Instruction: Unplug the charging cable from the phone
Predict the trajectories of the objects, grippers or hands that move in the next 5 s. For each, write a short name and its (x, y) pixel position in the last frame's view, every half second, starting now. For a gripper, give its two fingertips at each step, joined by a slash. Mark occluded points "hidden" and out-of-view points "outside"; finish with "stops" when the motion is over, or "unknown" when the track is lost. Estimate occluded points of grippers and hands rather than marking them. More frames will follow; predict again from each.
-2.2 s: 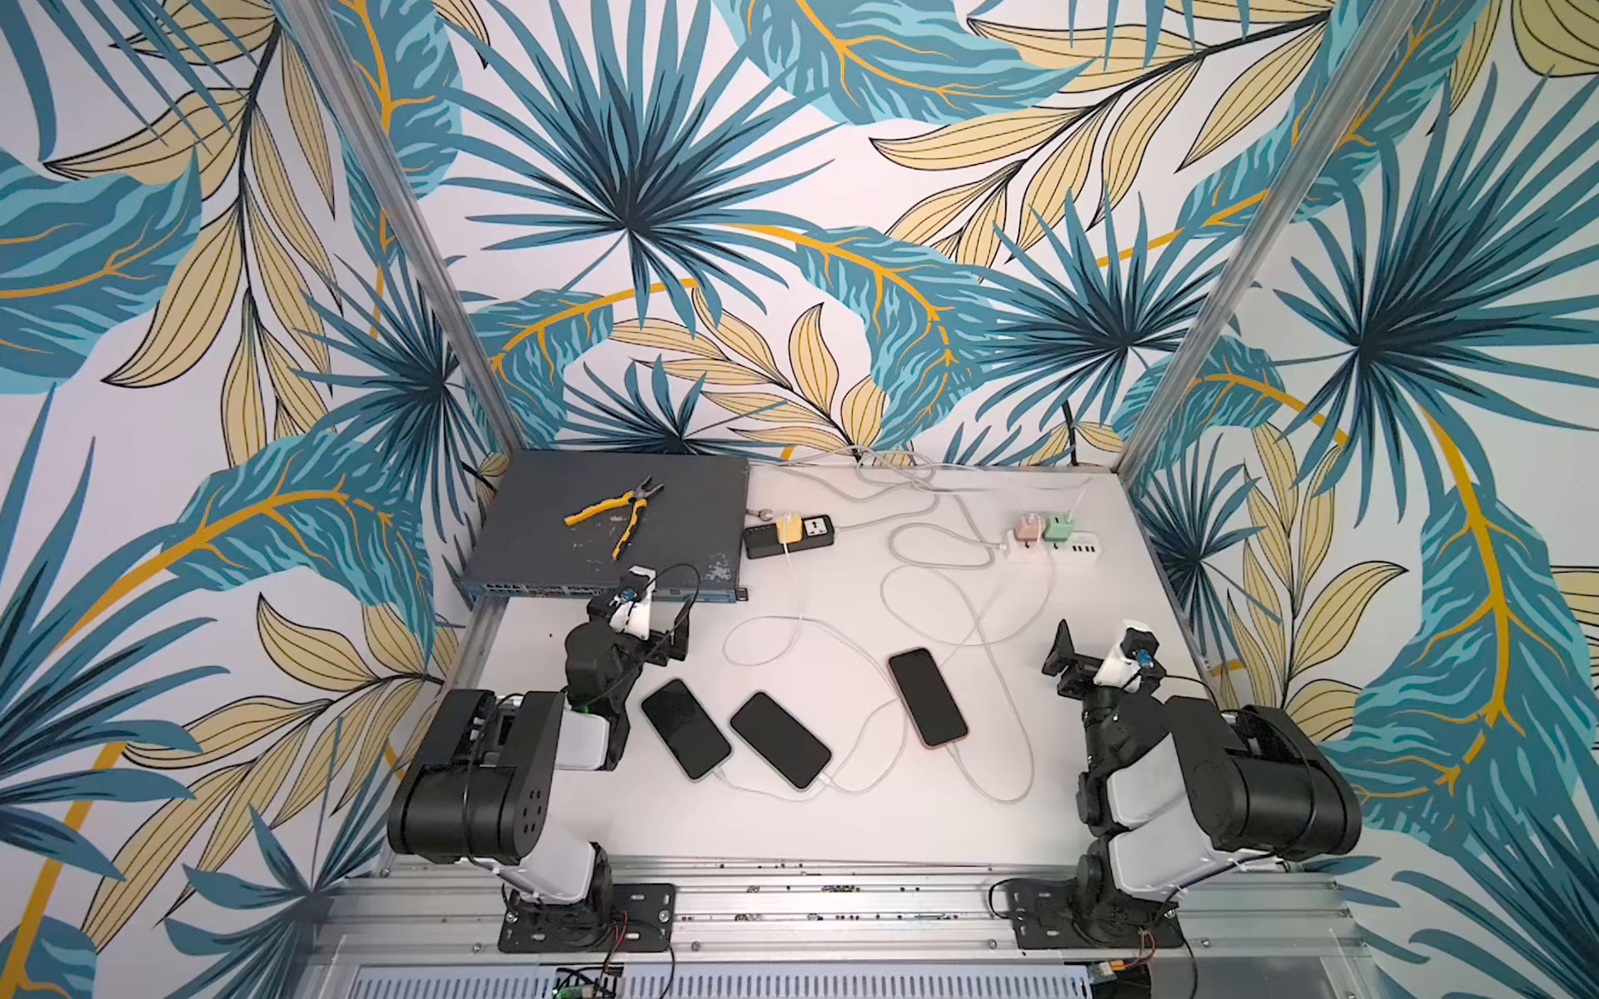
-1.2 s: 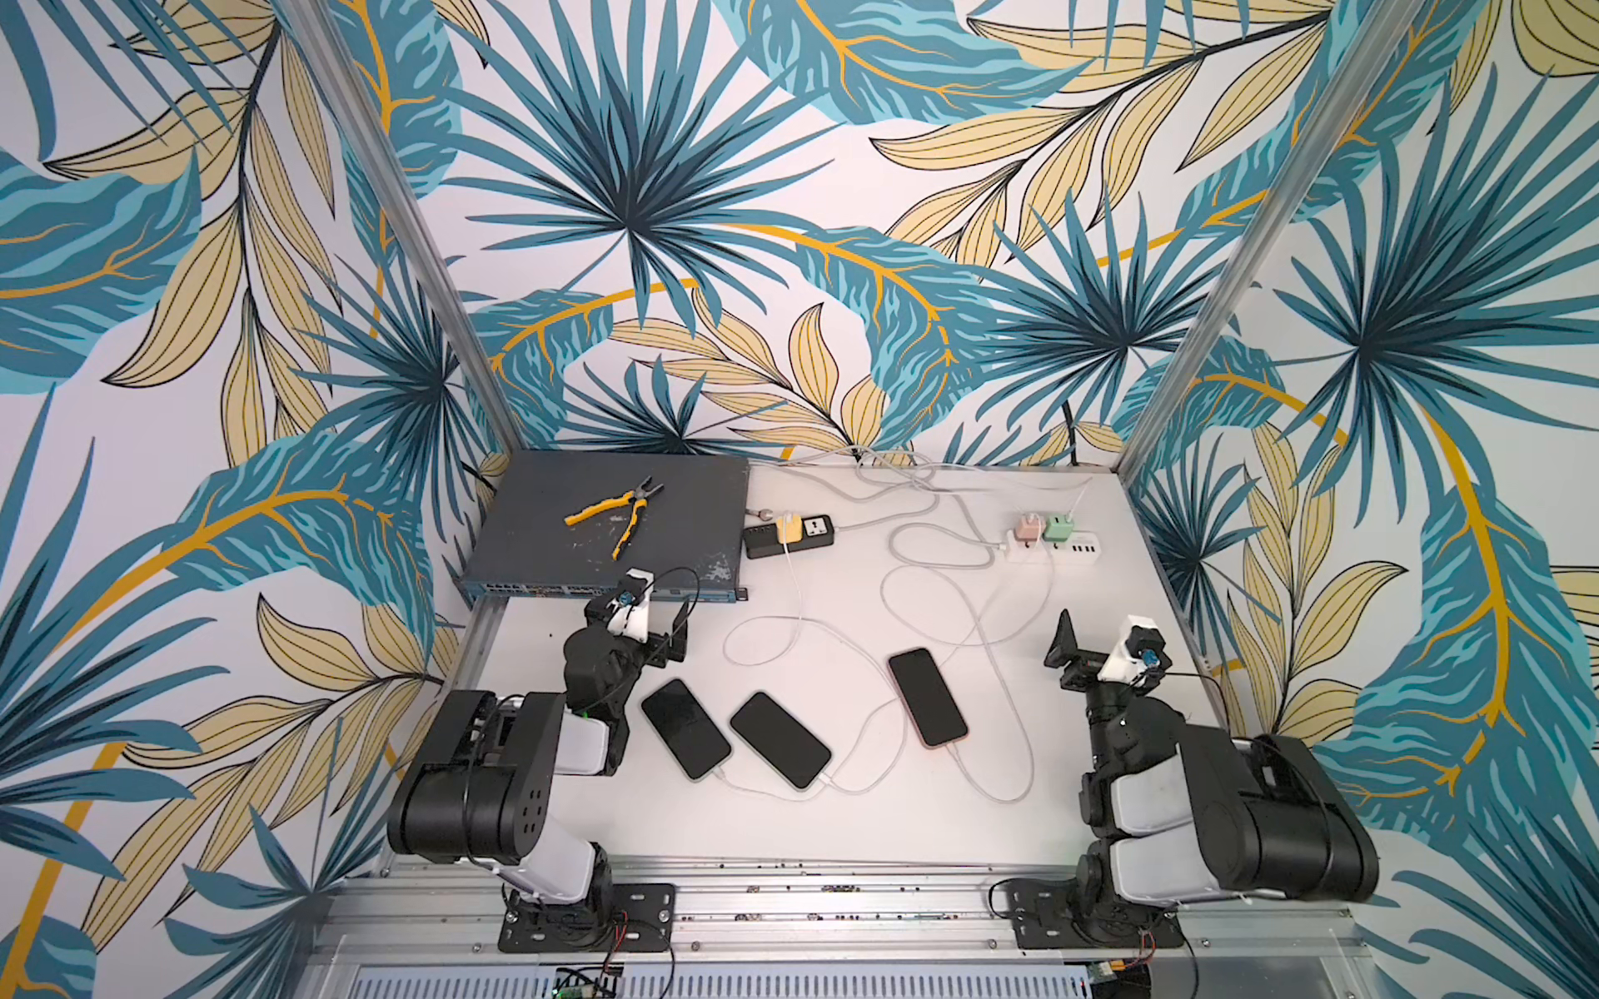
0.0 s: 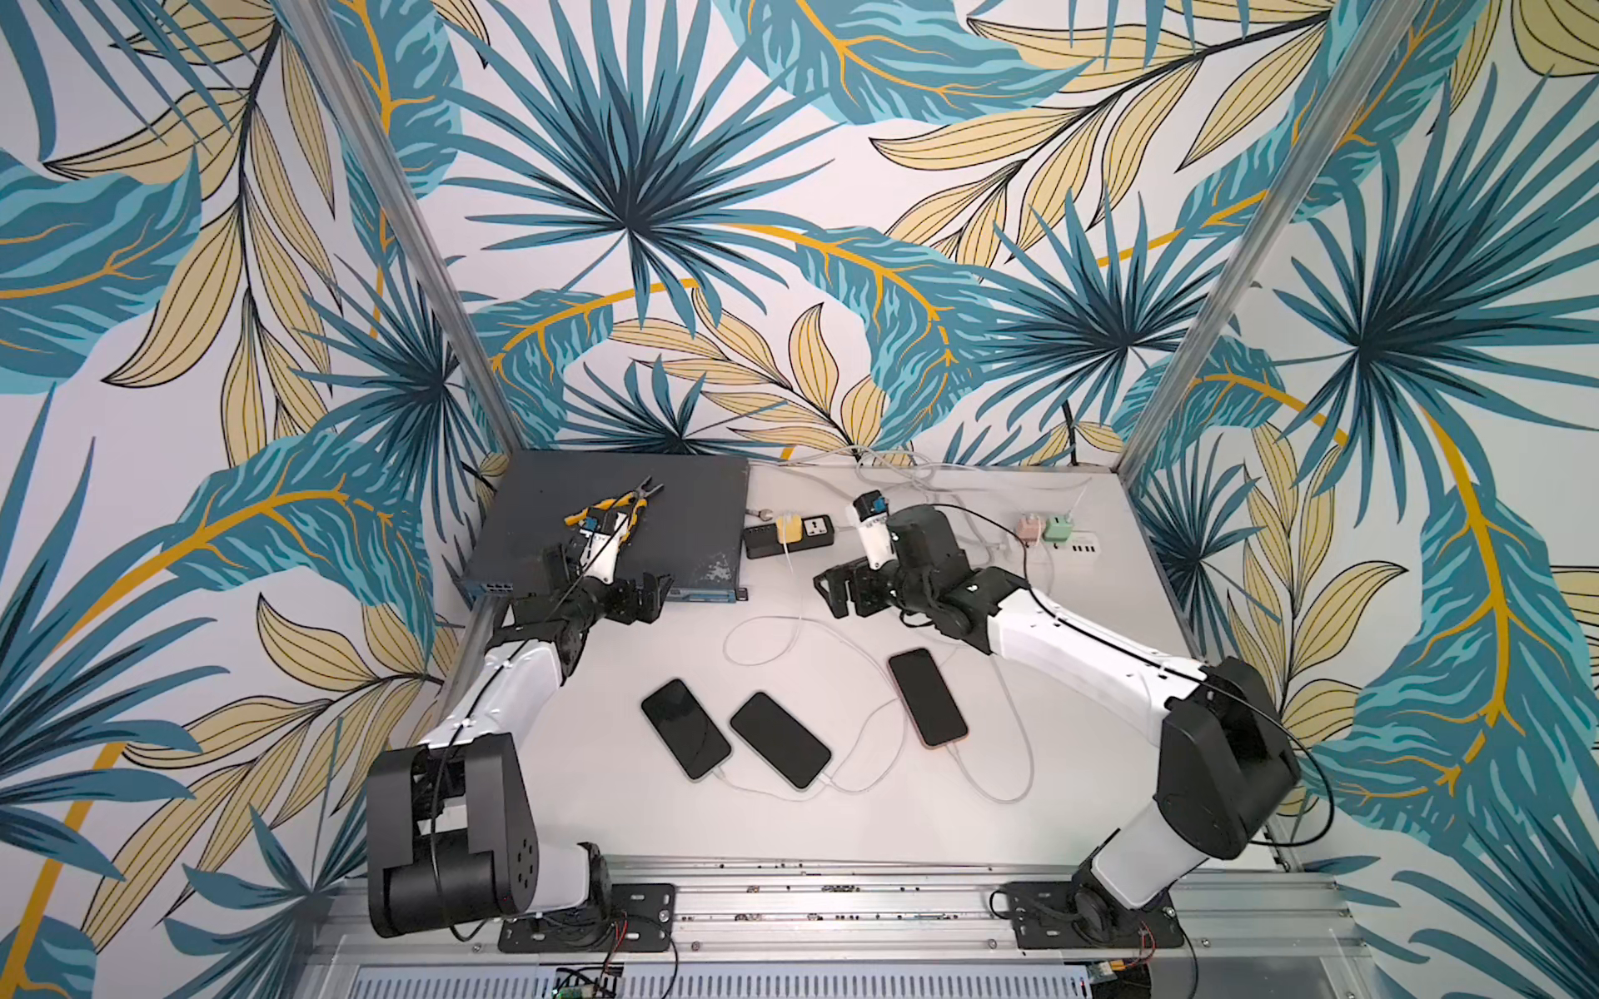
black phone with pale blue case: (687, 727) (687, 727) (687, 727) (687, 727) (687, 727) (686, 728) (687, 724) (702, 691) (725, 637) stops
robot's left gripper: (618, 562)/(672, 576) (624, 573)/(676, 587) (609, 579)/(664, 590) (587, 587)/(647, 593) (568, 591)/(630, 593) (553, 585)/(618, 586) (553, 584)/(617, 585) (580, 568)/(641, 577) (646, 570)/(685, 589) (685, 587)/(703, 605) (720, 604)/(727, 624)
robot's right gripper: (816, 582)/(869, 564) (716, 640)/(765, 607) (663, 695)/(711, 652) (658, 755)/(704, 704) (667, 758)/(712, 709) (670, 756)/(711, 710) (677, 750)/(710, 710) (692, 689)/(726, 657) (712, 651)/(736, 636) (729, 660)/(734, 643) (734, 662)/(732, 640)

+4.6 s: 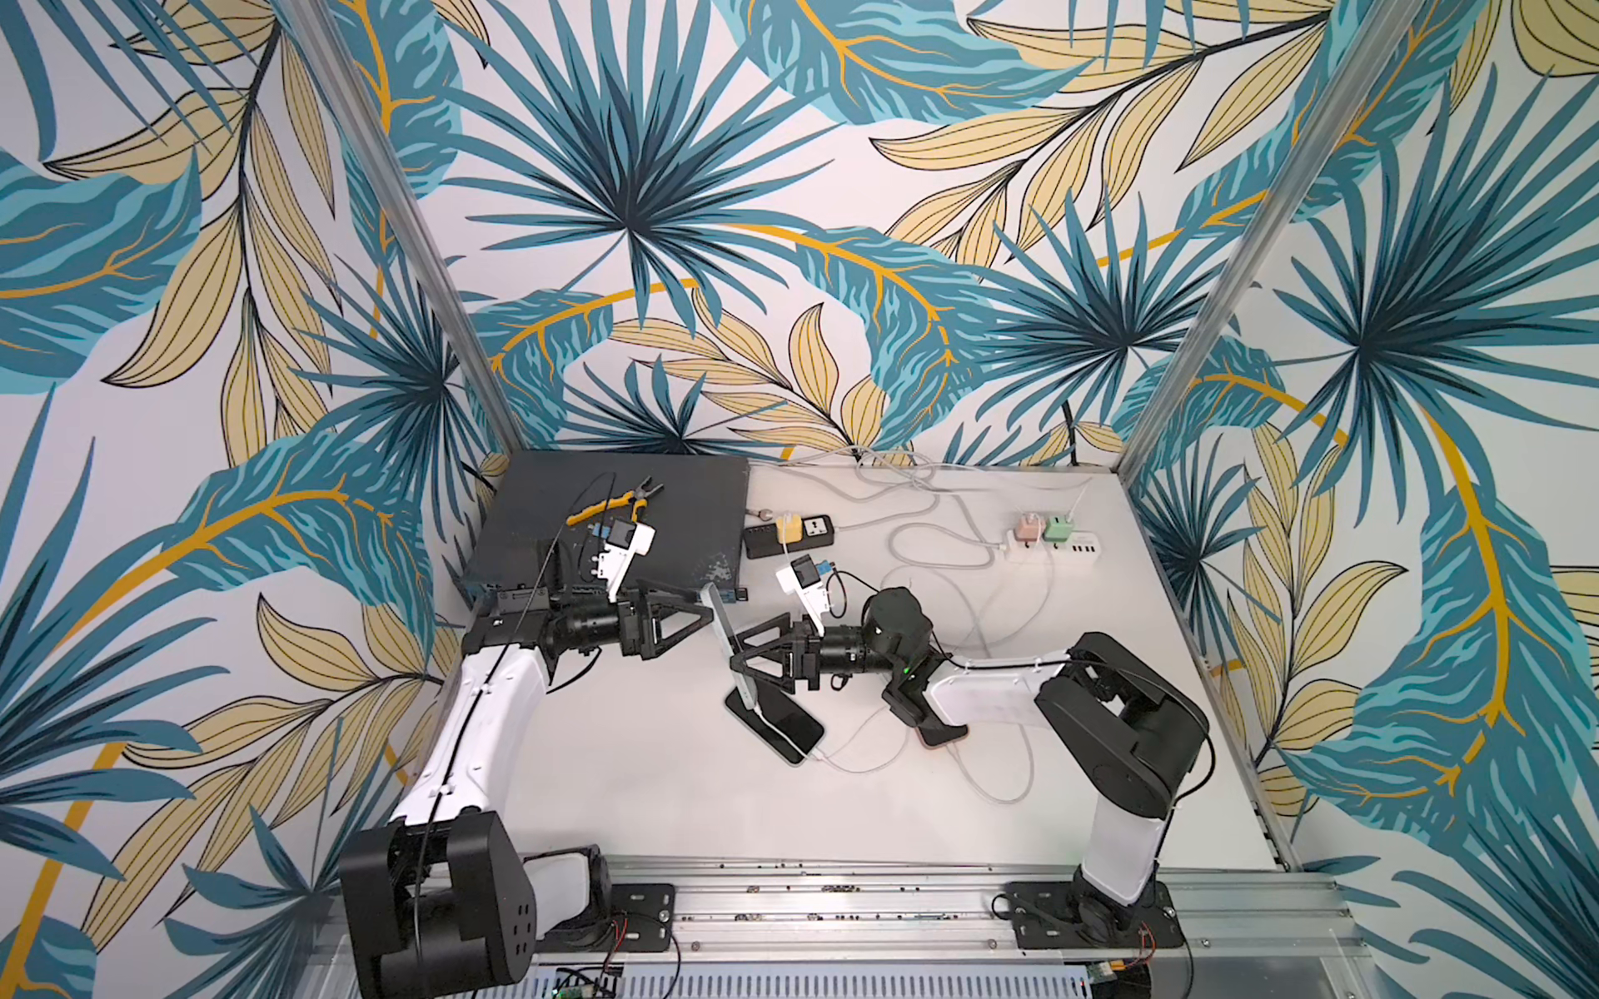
robot's right gripper: (731, 660)/(733, 642) (733, 662)/(732, 640) (732, 663)/(731, 641) (749, 681)/(747, 648) (766, 712)/(764, 684) (751, 721)/(752, 703) (745, 721)/(745, 716) (746, 718)/(746, 716) (752, 728)/(752, 726) (749, 735)/(751, 703) (726, 701)/(725, 660)

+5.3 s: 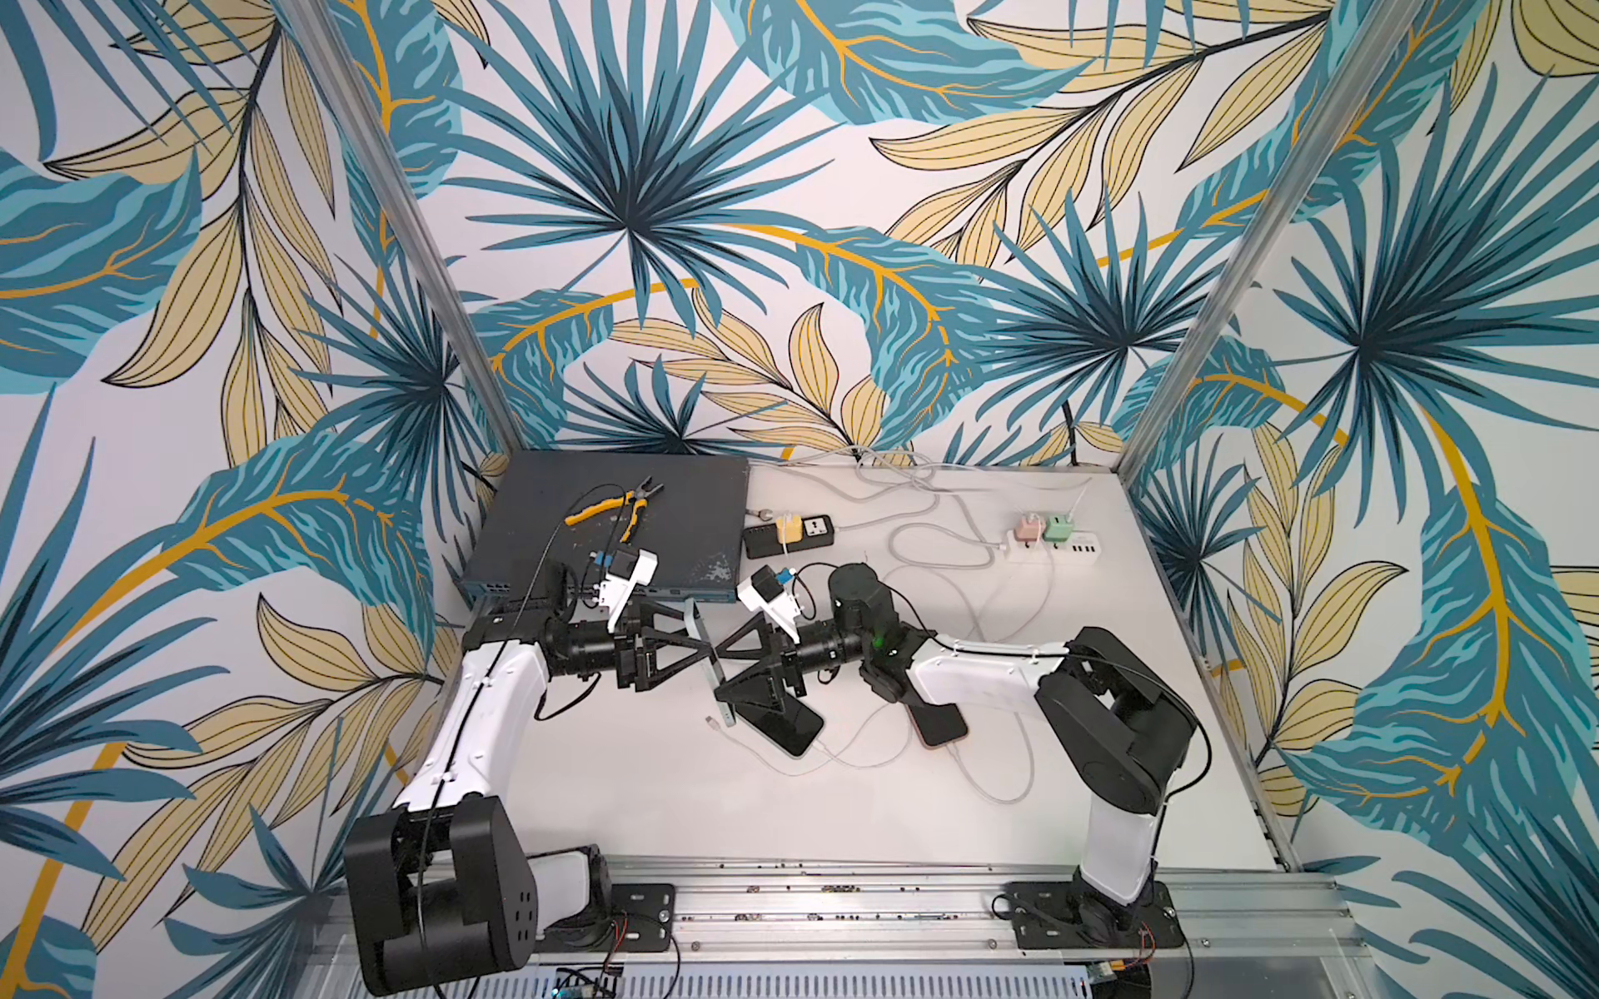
black phone with pale blue case: (707, 657) (707, 659) (709, 661) (710, 674) (689, 697) (692, 725) (700, 749) stops
robot's left gripper: (702, 622)/(708, 646) (702, 624)/(708, 649) (702, 625)/(708, 652) (681, 608)/(692, 635) (637, 586)/(676, 595) (615, 583)/(662, 586) stops
robot's right gripper: (716, 694)/(716, 654) (713, 700)/(710, 666) (712, 701)/(708, 670) (716, 708)/(725, 682) (687, 731)/(713, 694) (696, 770)/(719, 724) (704, 779)/(725, 731) (699, 783)/(724, 726) (718, 729)/(751, 677) (738, 729)/(774, 678) (746, 730)/(780, 683)

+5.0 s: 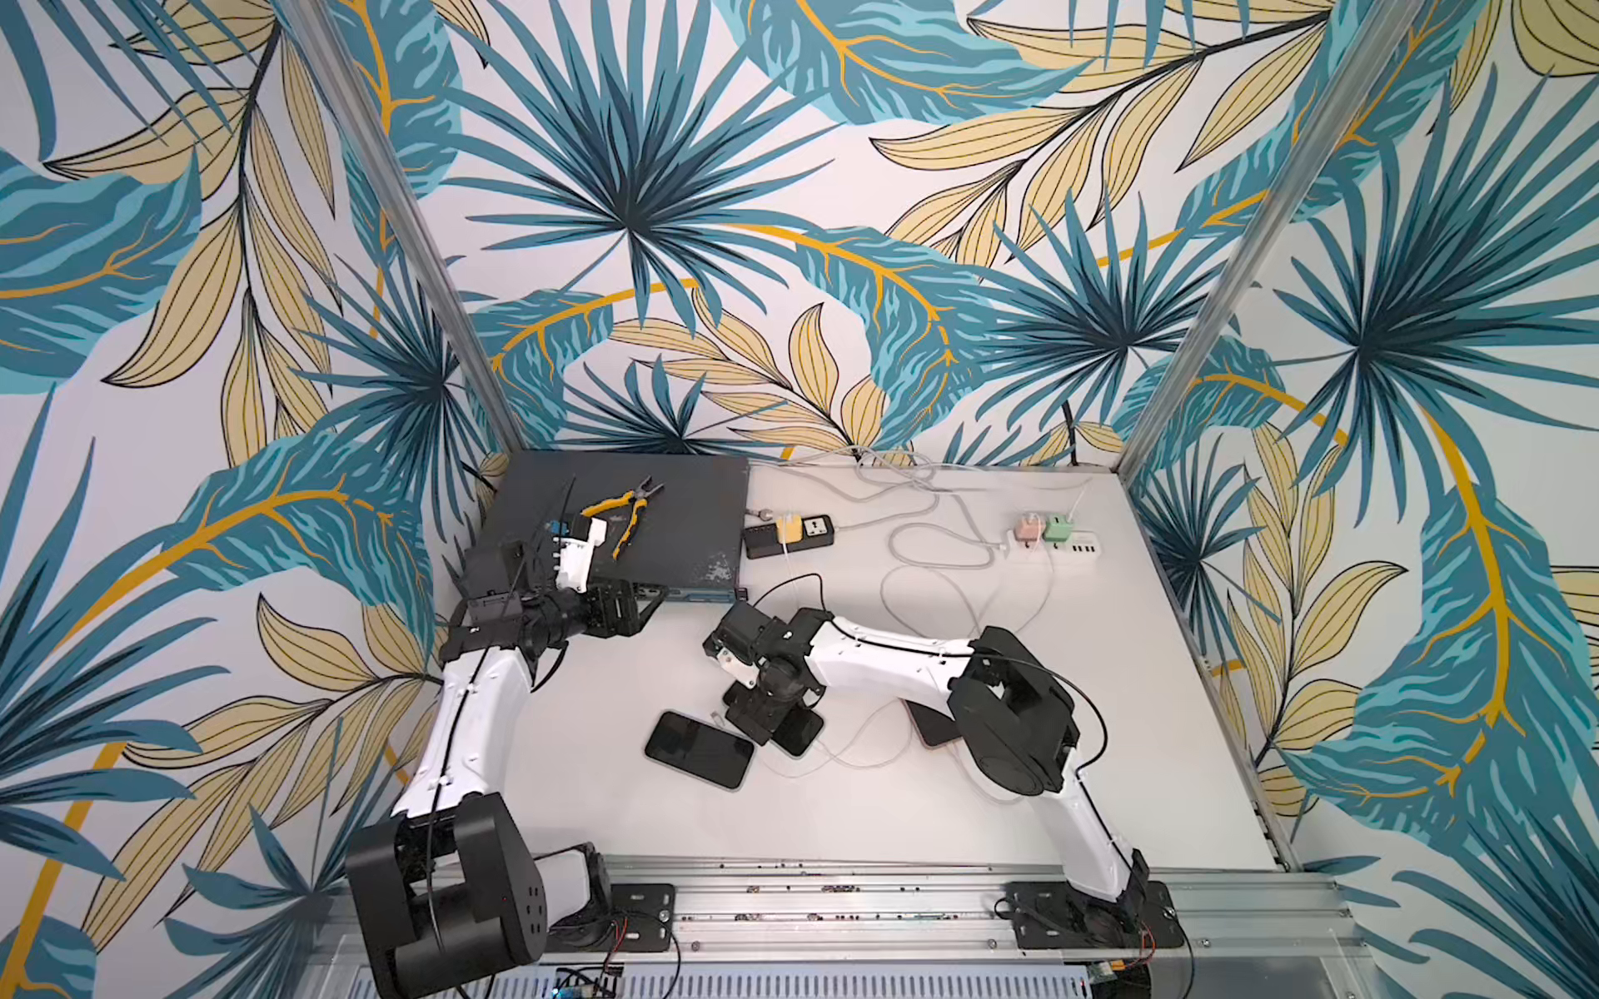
black phone with pale blue case: (775, 712) (774, 711) (772, 700) (770, 673) (770, 663) (764, 649) stops
robot's left gripper: (621, 583)/(666, 589) (622, 583)/(666, 589) (628, 583)/(670, 591) (679, 590)/(712, 609) (713, 606)/(732, 630) (740, 616)/(747, 645) (760, 632)/(764, 664) (769, 642)/(772, 673) stops
robot's right gripper: (746, 730)/(780, 683) (747, 724)/(777, 685) (747, 714)/(777, 677) (742, 671)/(773, 644) (751, 659)/(774, 640) (752, 642)/(761, 622) stops

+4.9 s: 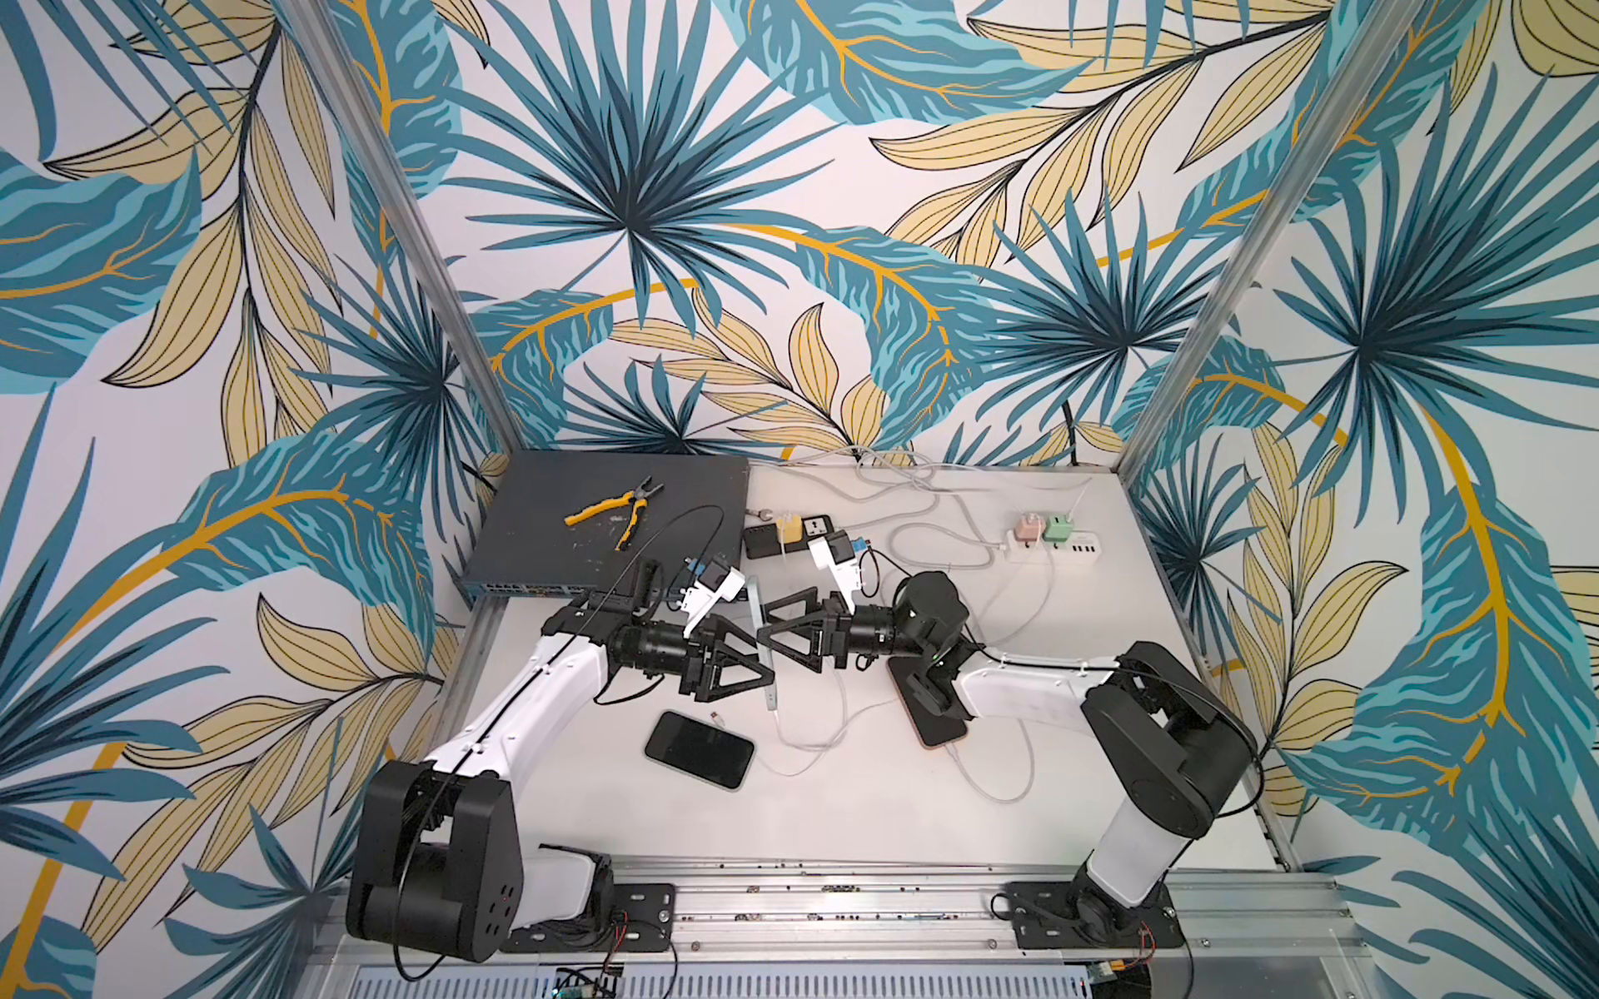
robot's right gripper: (758, 634)/(759, 613) (787, 650)/(790, 626) (790, 702)/(792, 679) (776, 730)/(777, 715) (771, 726)/(771, 723) (772, 728)/(772, 726) (776, 717)/(786, 695) (778, 671)/(797, 651) (761, 642)/(778, 618) (759, 647)/(766, 617) (751, 642)/(753, 608)

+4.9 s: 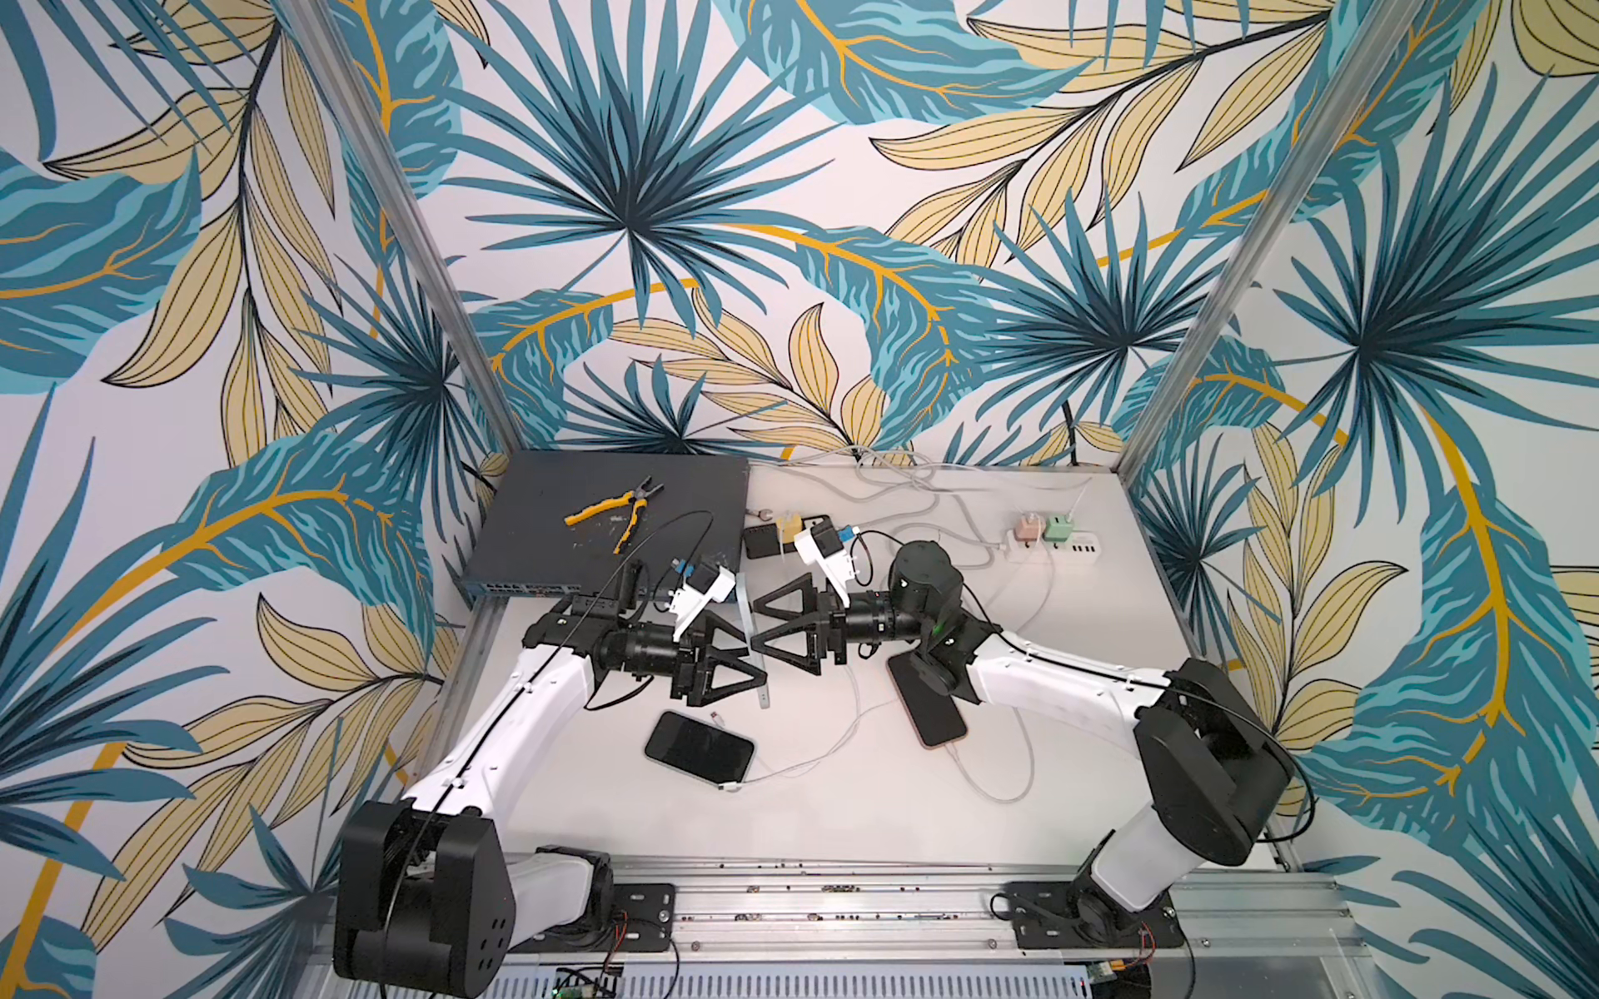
black phone with pale blue case: (752, 644) (752, 647) (752, 647) (760, 652) (784, 649) (807, 689) stops
robot's right gripper: (752, 643)/(754, 608) (745, 642)/(748, 610) (745, 641)/(748, 613) (745, 643)/(759, 622) (757, 640)/(794, 625) (780, 690)/(820, 668) (789, 693)/(830, 670) (779, 692)/(825, 666) (831, 675)/(886, 653) (889, 685)/(947, 671) (889, 687)/(946, 674)

